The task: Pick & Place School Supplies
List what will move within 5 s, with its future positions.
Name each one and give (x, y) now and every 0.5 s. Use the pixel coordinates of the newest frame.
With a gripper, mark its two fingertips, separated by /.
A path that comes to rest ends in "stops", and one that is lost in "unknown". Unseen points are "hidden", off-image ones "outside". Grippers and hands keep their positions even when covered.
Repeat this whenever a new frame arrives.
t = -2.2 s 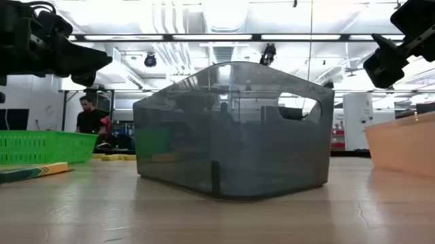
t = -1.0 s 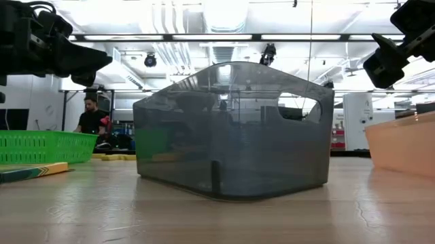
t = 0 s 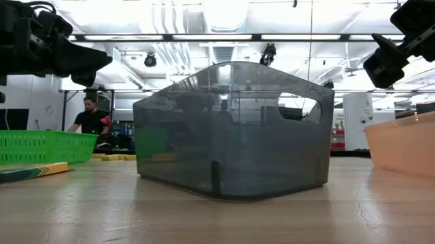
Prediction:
robot's left gripper: (113, 67)/(108, 63) (113, 67)/(108, 63) (113, 67)/(108, 63) (113, 67)/(108, 63) (113, 67)/(108, 63) (113, 67)/(108, 63) (113, 67)/(108, 64) (113, 67)/(108, 63) (117, 56)/(114, 50) (123, 65)/(126, 60) (117, 63)/(122, 60)

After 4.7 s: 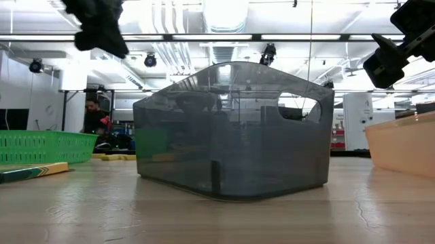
robot's left gripper: (125, 59)/(128, 55) (109, 68)/(116, 65) (102, 78)/(110, 76) (109, 85)/(113, 83) (109, 92)/(115, 89) (117, 113)/(126, 112) (120, 116)/(129, 115) (120, 116)/(129, 114) (106, 119)/(129, 117) (112, 141)/(133, 137) (108, 148)/(128, 143)

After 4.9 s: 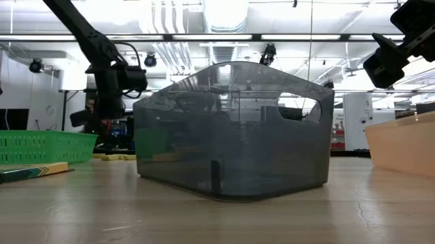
yellow eraser: (118, 157) (118, 157) (118, 157) (118, 157) (122, 154) (126, 140) (103, 103) (82, 80) (66, 89) (56, 108) hidden
robot's left gripper: (107, 147)/(128, 143) (107, 155)/(128, 151) (108, 156)/(127, 153) (109, 156)/(120, 154) (112, 156)/(119, 155) (126, 140)/(133, 138) (99, 98)/(106, 98) (78, 75)/(86, 75) (67, 81)/(75, 80) (58, 123)/(67, 122) (56, 144)/(65, 144)

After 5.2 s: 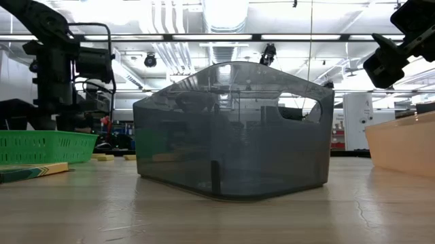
robot's left gripper: (54, 148)/(63, 148) (52, 150)/(61, 149) (52, 150)/(61, 149) (47, 150)/(65, 149) (54, 140)/(72, 139) (80, 112)/(95, 109) (112, 86)/(125, 81) (132, 98)/(145, 94) (133, 127)/(145, 127) (134, 140)/(143, 141) (132, 149)/(141, 150)

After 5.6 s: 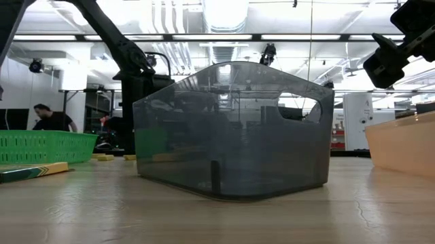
yellow eraser: (131, 157) (133, 157) (134, 153) (135, 129) (111, 102) (84, 98) (73, 113) (65, 125) hidden hidden hidden
robot's left gripper: (130, 156)/(139, 158) (134, 157)/(138, 157) (134, 156)/(138, 156) (134, 127)/(139, 127) (112, 100)/(118, 100) (73, 92)/(80, 93) (68, 110)/(75, 111) (65, 125)/(73, 126) (60, 142)/(69, 142) (57, 150)/(66, 150) (53, 150)/(69, 151)

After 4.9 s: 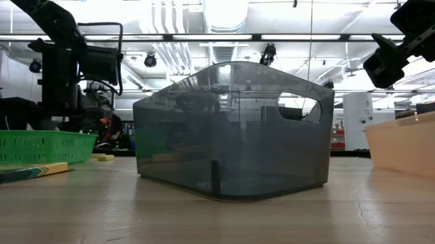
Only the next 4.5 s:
robot's left gripper: (54, 150)/(68, 151) (56, 149)/(75, 149) (67, 135)/(85, 136) (80, 123)/(96, 123) (90, 115)/(105, 115) (95, 109)/(109, 109) (92, 111)/(106, 110) (99, 111)/(113, 109) (95, 120)/(111, 119) (100, 129)/(115, 127)

